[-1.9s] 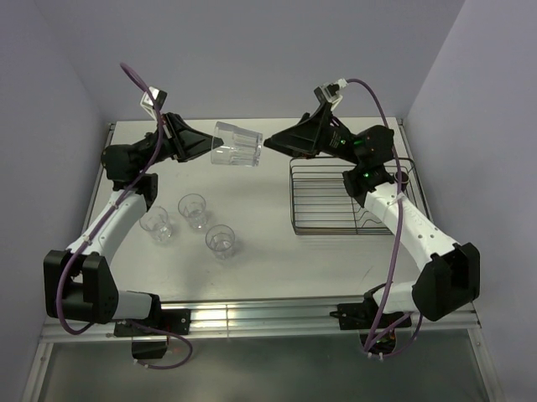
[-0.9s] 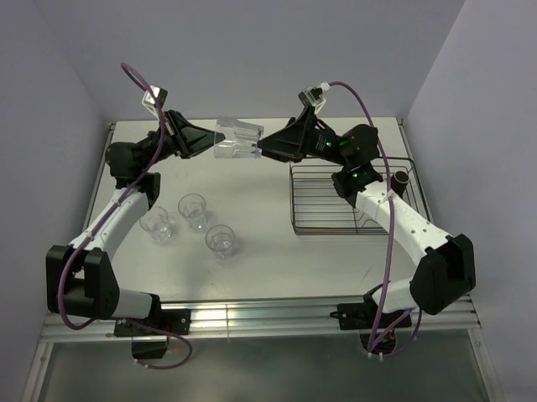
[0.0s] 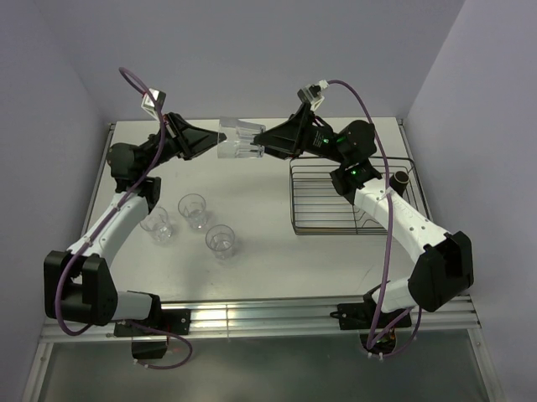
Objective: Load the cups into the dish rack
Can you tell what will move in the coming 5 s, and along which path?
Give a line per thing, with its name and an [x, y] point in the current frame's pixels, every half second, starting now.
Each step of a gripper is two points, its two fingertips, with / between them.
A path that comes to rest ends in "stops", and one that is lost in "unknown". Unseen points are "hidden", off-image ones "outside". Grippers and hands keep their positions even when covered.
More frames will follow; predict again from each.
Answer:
clear plastic cup: [241, 138] [255, 140] [301, 139] [331, 165] [328, 169] [317, 176] [312, 176] [309, 180] stops
robot's left gripper: [225, 135]/[224, 135] [216, 135]/[217, 134] [196, 136]/[212, 143] [197, 150]/[214, 155] [198, 154]/[215, 158] [199, 154]/[215, 158] [199, 157]/[215, 159] [198, 159]/[215, 161] [198, 159]/[215, 161] [196, 160]/[214, 162] [180, 167]/[202, 179]
robot's right gripper: [254, 138]/[250, 143] [264, 138]/[266, 143] [305, 141]/[323, 136] [327, 167]/[346, 159] [320, 172]/[338, 163] [311, 180]/[327, 170] [306, 178]/[322, 169] [302, 181]/[318, 171] [302, 183]/[318, 173] [299, 183]/[319, 170] [306, 165]/[328, 152]

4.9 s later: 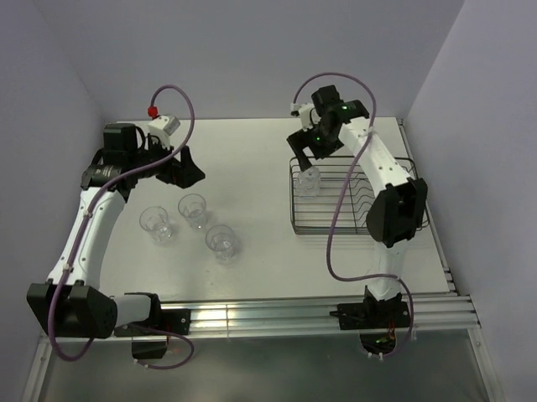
clear plastic cup: [221, 242] [221, 242] [221, 242] [221, 242] [224, 241] [228, 204] [216, 136] [206, 108] [218, 109] [226, 113] [230, 116]
robot's left gripper: [182, 165]/[204, 175] [200, 216]/[209, 241] [219, 235]/[216, 256] [226, 244]/[223, 257] [228, 248]/[228, 250] [248, 207]/[248, 209] [225, 146]/[226, 148] [216, 123]/[218, 124] [229, 124]/[231, 126] [238, 130]/[239, 132] [240, 133]/[242, 134]
robot's right gripper: [303, 170]/[324, 156] [331, 153]/[356, 142] [331, 162]/[356, 153] [331, 163]/[356, 155] [330, 165]/[354, 158] [325, 140]/[350, 134] [310, 110]/[315, 117] [273, 101]/[266, 111] [255, 98]/[246, 110] [248, 101]/[237, 110] [246, 103]/[236, 110]

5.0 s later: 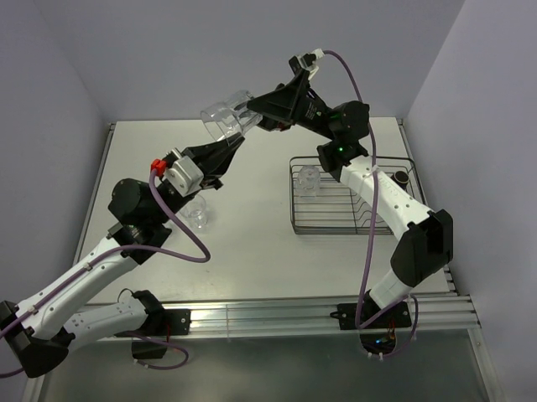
clear plastic cup: [231, 116] [233, 118] [256, 120] [302, 131] [318, 147] [328, 161] [338, 175] [337, 179] stops
robot's left gripper: [241, 133]/[242, 135] [239, 131]/[246, 139] [208, 128]/[239, 158] [194, 133]/[227, 149] [193, 153]/[223, 162] [184, 151]/[215, 158] [183, 148]/[214, 154] stops
robot's right gripper: [246, 103]/[236, 111] [245, 104]/[236, 111] [266, 101]/[264, 108] [303, 119]/[317, 121] [328, 147]/[349, 141] [331, 170]/[352, 164] [330, 167]/[350, 161] [328, 171]/[349, 166] stops

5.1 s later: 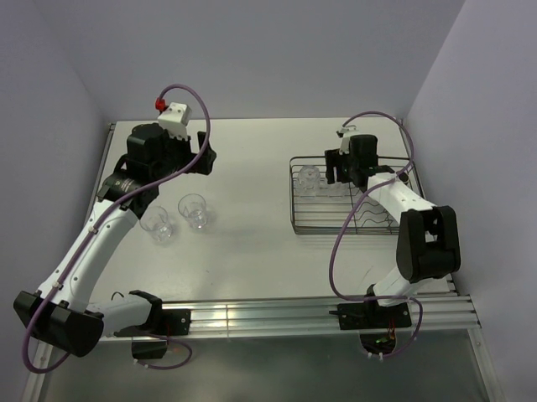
clear plastic cup: [193, 211] [193, 211] [193, 211] [193, 211] [193, 211] [193, 211] [195, 204] [199, 173] [194, 133] [198, 126] [199, 126]
robot's left gripper: [184, 147]/[215, 153] [182, 147]/[213, 152] [179, 155]/[208, 163] [181, 198]/[203, 212] [186, 207]/[201, 219] [195, 208]/[204, 217] [201, 216]/[202, 217] [200, 159]/[200, 159] [197, 135]/[197, 135] [196, 129]/[196, 130] [196, 130]/[196, 130]
robot's right gripper: [328, 175]/[348, 171] [324, 176]/[349, 172] [329, 166]/[356, 161] [332, 148]/[360, 141] [329, 154]/[356, 148] [326, 156]/[353, 150] [318, 159]/[344, 154] [303, 140]/[322, 141] [269, 117]/[275, 123] [234, 122]/[236, 127] [219, 125]/[221, 130]

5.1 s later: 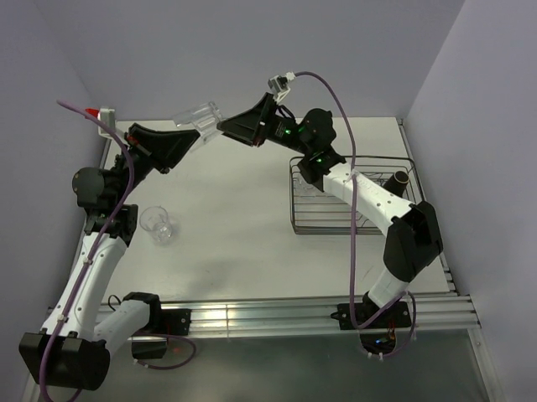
clear plastic cup: [199, 126] [203, 128] [206, 130] [231, 134] [272, 144] [309, 172] [319, 195] [314, 200] [309, 205] stops
robot's left gripper: [196, 130]/[197, 131] [201, 133]/[201, 133] [203, 135]/[203, 135] [200, 138]/[207, 145] [161, 147]/[177, 150] [160, 159]/[177, 161] stops
robot's right gripper: [217, 124]/[218, 129] [212, 122]/[213, 125] [211, 121]/[212, 124] [221, 121]/[224, 125] [276, 138]/[287, 138] [302, 169]/[320, 162] [311, 191]/[330, 183] [307, 197]/[326, 188] [299, 204]/[316, 193] [297, 199]/[315, 189] [302, 204]/[320, 193]

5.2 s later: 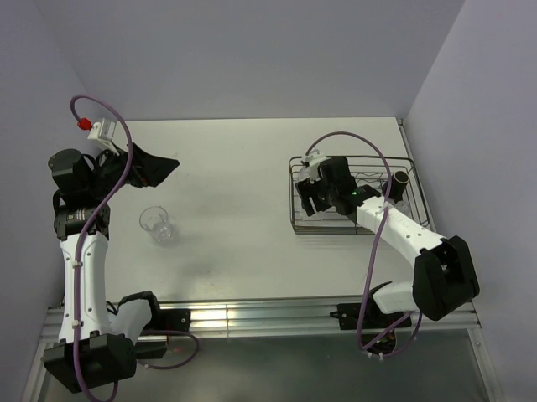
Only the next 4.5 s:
clear plastic cup: [156, 224] [156, 224] [156, 224] [156, 224] [156, 224] [156, 224] [156, 224] [164, 217] [177, 163] [189, 139]
robot's left gripper: [158, 159]/[177, 160] [158, 159]/[177, 161] [158, 160]/[177, 162] [156, 165]/[177, 167] [149, 188]/[171, 193] [155, 214]/[173, 222] [159, 221]/[172, 227] [170, 224]/[170, 224] [186, 159]/[187, 159] [189, 135]/[189, 135]
robot's right gripper: [303, 205]/[321, 195] [301, 208]/[319, 197] [297, 208]/[315, 197] [296, 209]/[318, 196] [301, 190]/[325, 174] [305, 183]/[329, 168] [300, 186]/[323, 173] [286, 179]/[307, 173] [270, 146]/[280, 157] [254, 115]/[252, 133]

